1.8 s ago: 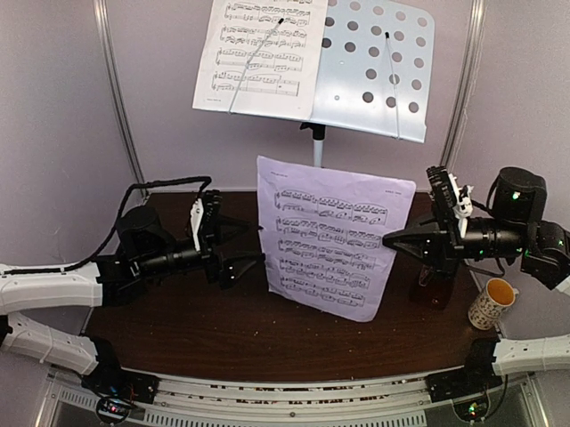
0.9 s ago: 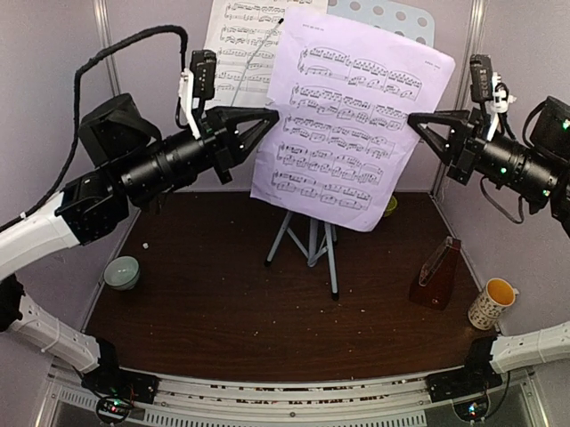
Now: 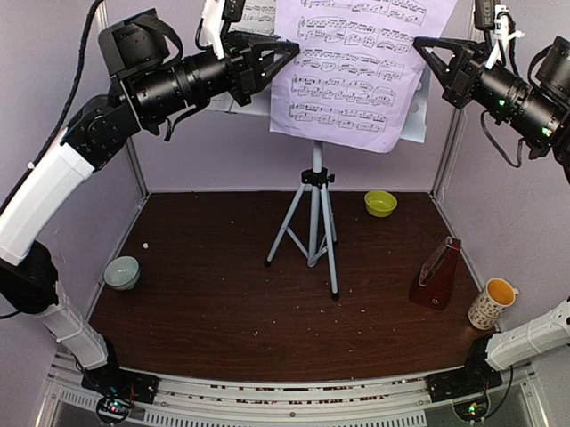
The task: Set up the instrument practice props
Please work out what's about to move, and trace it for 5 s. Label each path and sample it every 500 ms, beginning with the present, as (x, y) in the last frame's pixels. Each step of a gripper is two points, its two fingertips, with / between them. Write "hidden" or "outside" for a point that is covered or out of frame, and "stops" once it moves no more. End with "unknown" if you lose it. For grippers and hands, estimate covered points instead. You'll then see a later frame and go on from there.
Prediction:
purple sheet music page: (355, 68) (356, 64) (336, 56) (311, 52) (314, 53) (313, 54) (314, 53) (320, 49) (326, 52) (313, 49) (323, 54)
left gripper: (299, 45)/(299, 51) (310, 42)/(310, 46) (294, 27)/(294, 32) (277, 21)/(277, 26) (280, 22)/(280, 26) (279, 25)/(279, 29) (279, 24)/(279, 28) (284, 16)/(284, 20) (290, 24)/(290, 29) (277, 16)/(277, 20) (290, 23)/(290, 28)
right gripper: (414, 40)/(414, 44) (416, 27)/(416, 31) (404, 28)/(407, 31) (391, 45)/(399, 47) (381, 54)/(391, 54) (382, 64)/(390, 63) (384, 69)/(390, 68) stops

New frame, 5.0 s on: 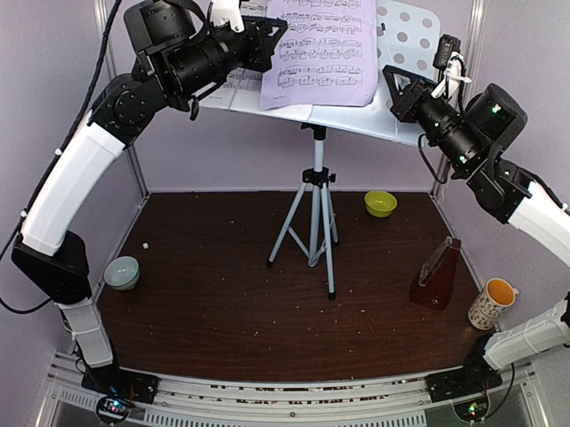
purple sheet music page: (321, 53) (352, 60) (366, 66) stops
left gripper: (288, 22)/(288, 27) (319, 37)/(319, 41) (337, 44)/(338, 49) (338, 63)/(319, 61) (337, 73)/(311, 76) (329, 79)/(299, 78) (323, 78)/(295, 77) (329, 83)/(300, 81) (336, 85)/(308, 83) (341, 85)/(315, 84) (346, 88)/(322, 88)

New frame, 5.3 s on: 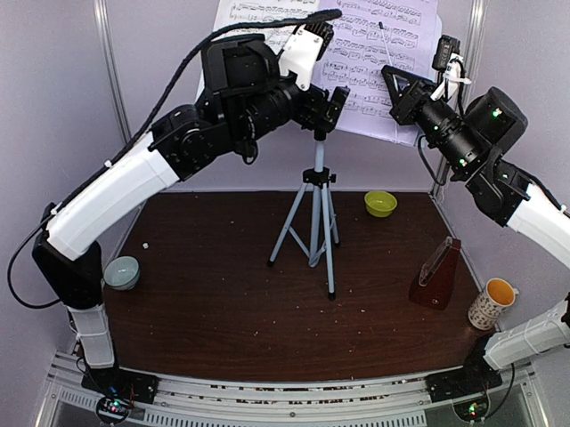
left gripper: (348, 90)/(327, 91) (282, 43)/(278, 42) (288, 50)/(285, 49) (295, 57)/(291, 56) (302, 65)/(298, 63) (315, 68)/(311, 65) (328, 78)/(324, 74) (337, 87)/(333, 82) (344, 86)/(340, 82) (351, 84)/(348, 80) (357, 81)/(354, 78)

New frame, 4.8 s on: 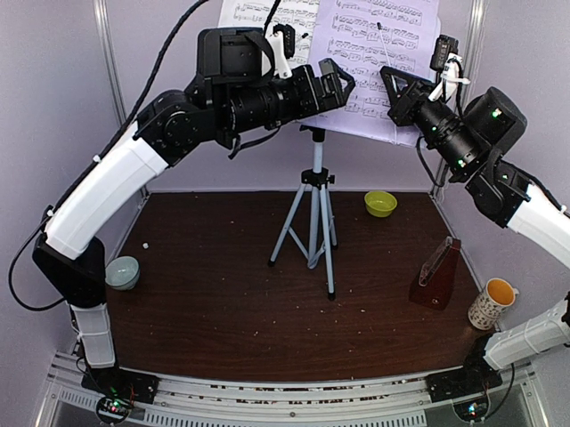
left gripper: (354, 83)/(352, 79) (359, 79)/(356, 76) (345, 57)/(343, 53) (245, 42)/(243, 39) (208, 68)/(208, 64) (210, 73)/(208, 69) (217, 76)/(216, 73) (210, 73)/(208, 70) (201, 85)/(199, 82) (196, 125)/(194, 122) (201, 158)/(199, 154)
right gripper: (379, 70)/(383, 67) (379, 69)/(382, 67) (373, 69)/(382, 68) (384, 57)/(414, 60) (413, 68)/(436, 79) (397, 92)/(416, 103) (397, 99)/(404, 99) (401, 95)/(417, 103) (423, 89)/(447, 101) (442, 142)/(464, 152) (441, 223)/(459, 220)

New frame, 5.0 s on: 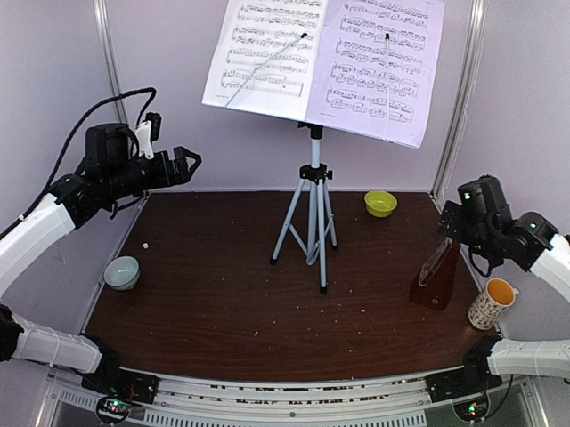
dark red metronome: (436, 277) (436, 277) (434, 276) (419, 280) (379, 299) (358, 323) (352, 335) (354, 330) stops
left gripper: (201, 160)/(199, 157) (207, 180)/(205, 177) (209, 194)/(207, 191) (223, 206)/(220, 202) (242, 222)/(239, 218) (268, 285)/(253, 257) (291, 341)/(281, 301) (319, 350)/(321, 317) (332, 354)/(333, 323) (337, 352)/(338, 321) (339, 351)/(341, 320)
right gripper: (441, 229)/(459, 224) (435, 246)/(459, 241) (432, 249)/(455, 243) (422, 253)/(438, 246) (385, 265)/(398, 257) (363, 303)/(372, 277) (350, 331)/(356, 307) (353, 328)/(359, 305) stops

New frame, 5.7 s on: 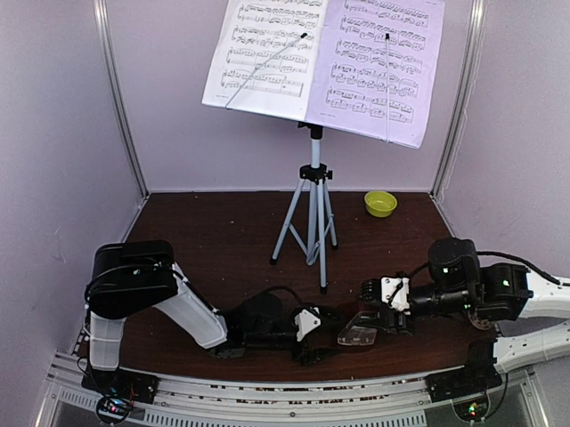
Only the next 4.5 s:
dark red metronome: (356, 326) (358, 324) (358, 324) (358, 324) (358, 324) (353, 321) (345, 316) (337, 311) (330, 308) (326, 308)
left gripper: (342, 350)/(345, 318) (348, 349)/(346, 317) (345, 346)/(346, 317) (344, 345)/(346, 318) (343, 344)/(346, 318) (337, 336)/(337, 306) (328, 322)/(323, 286) (318, 308)/(308, 266) (317, 309)/(313, 267) (320, 310)/(320, 270)
right gripper: (354, 323)/(359, 301) (355, 321)/(361, 300) (355, 321)/(361, 300) (355, 321)/(360, 300) (354, 320)/(359, 299) (350, 311)/(357, 296) (343, 295)/(354, 291) (336, 279)/(351, 285) (346, 265)/(366, 277) (364, 253)/(390, 269)

